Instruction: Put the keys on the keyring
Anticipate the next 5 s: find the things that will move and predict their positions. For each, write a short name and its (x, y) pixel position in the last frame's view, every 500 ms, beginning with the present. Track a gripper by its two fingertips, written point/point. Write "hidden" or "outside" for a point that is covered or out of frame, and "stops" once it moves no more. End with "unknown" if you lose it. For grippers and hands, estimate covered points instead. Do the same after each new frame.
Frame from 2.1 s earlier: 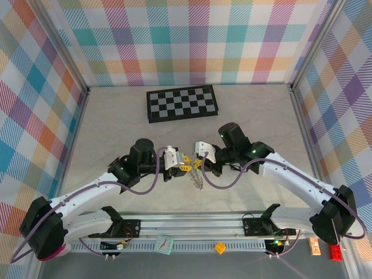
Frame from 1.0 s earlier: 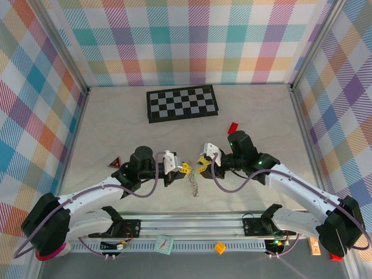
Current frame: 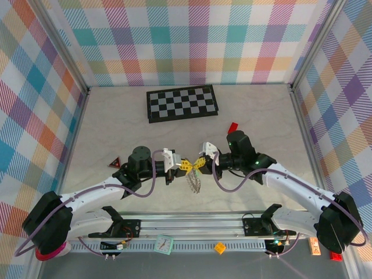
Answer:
robot's right gripper: (194, 167)/(194, 167) (194, 168)/(194, 168) (194, 170)/(194, 169) (197, 171)/(198, 164) (198, 167)/(200, 162) (195, 164)/(199, 159) (199, 174)/(200, 168) (196, 172)/(196, 171) (200, 171)/(201, 167) (197, 173)/(197, 170) (199, 171)/(201, 163)

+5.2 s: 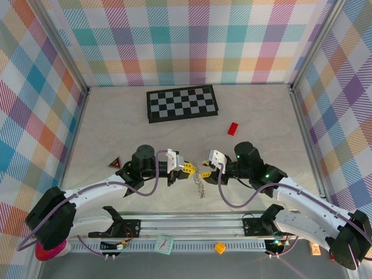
large metal keyring disc: (198, 180) (195, 175) (195, 175) (198, 175) (189, 179) (174, 183) (160, 187) (160, 186) (168, 181) (176, 177) (176, 177)
key with green tag: (197, 174) (198, 170) (200, 167) (200, 167) (192, 169) (180, 172) (168, 175) hidden hidden hidden (196, 167)
robot's left gripper: (196, 171)/(196, 171) (197, 167)/(197, 167) (197, 166)/(197, 166) (197, 166)/(197, 166) (197, 167)/(197, 167) (188, 156)/(191, 165) (136, 136)/(150, 140) (121, 140)/(137, 140) (129, 141)/(144, 142) (132, 141)/(147, 141) (134, 141)/(150, 141)
robot's right gripper: (201, 174)/(203, 165) (197, 177)/(199, 169) (199, 170)/(199, 168) (200, 169)/(200, 169) (204, 166)/(204, 166) (205, 166)/(205, 166) (175, 171)/(175, 171) (173, 165)/(173, 165) (195, 169)/(195, 169) (199, 169)/(200, 162) (197, 164)/(203, 152)

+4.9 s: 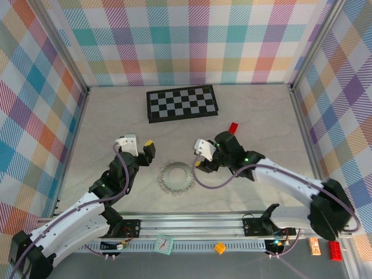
robot's left gripper: (134, 141)/(149, 141) (139, 142)/(155, 142) (156, 150)/(169, 152) (158, 153)/(170, 154) (158, 153)/(170, 154) (159, 153)/(171, 155) (159, 154)/(171, 155) (159, 154)/(171, 155) (159, 154)/(171, 155) (155, 150)/(167, 151) (151, 151)/(163, 152)
robot's right gripper: (197, 163)/(202, 150) (196, 174)/(203, 168) (193, 178)/(199, 178) (194, 173)/(197, 173) (195, 177)/(198, 177) (192, 176)/(197, 175) (191, 178)/(195, 177) (191, 179)/(194, 179) (190, 179)/(190, 179) (196, 177)/(196, 177) (193, 181)/(193, 181)

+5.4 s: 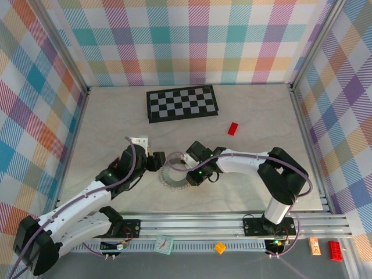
large metal keyring disc: (176, 173) (176, 170) (179, 167) (183, 168) (185, 174) (187, 175) (185, 177) (185, 175) (183, 176) stops
robot's left gripper: (150, 153)/(162, 153) (150, 153)/(162, 153) (153, 143)/(165, 148) (166, 145)/(173, 151) (178, 161)/(180, 168) (180, 165)/(182, 170) (182, 169)/(182, 169) stops
robot's right gripper: (190, 182)/(192, 180) (192, 177)/(192, 177) (188, 163)/(188, 163) (186, 160)/(186, 160) (185, 163)/(185, 163) (183, 166)/(183, 165) (183, 167)/(183, 167) (189, 170)/(191, 160) (196, 177)/(197, 169) (190, 173)/(191, 166) (187, 171)/(188, 167)

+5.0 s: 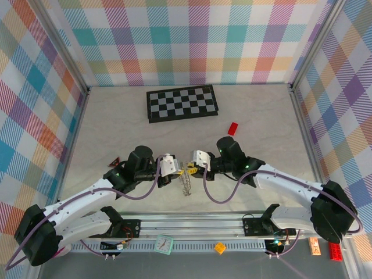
robot's right gripper: (187, 171)/(188, 167) (186, 170)/(186, 170) (186, 171)/(186, 171) (191, 170)/(192, 162) (222, 154)/(230, 152) (225, 150)/(234, 150) (228, 161)/(235, 161) (230, 166)/(235, 166) (230, 166)/(230, 166) (230, 166)/(235, 166) (232, 164)/(232, 164)

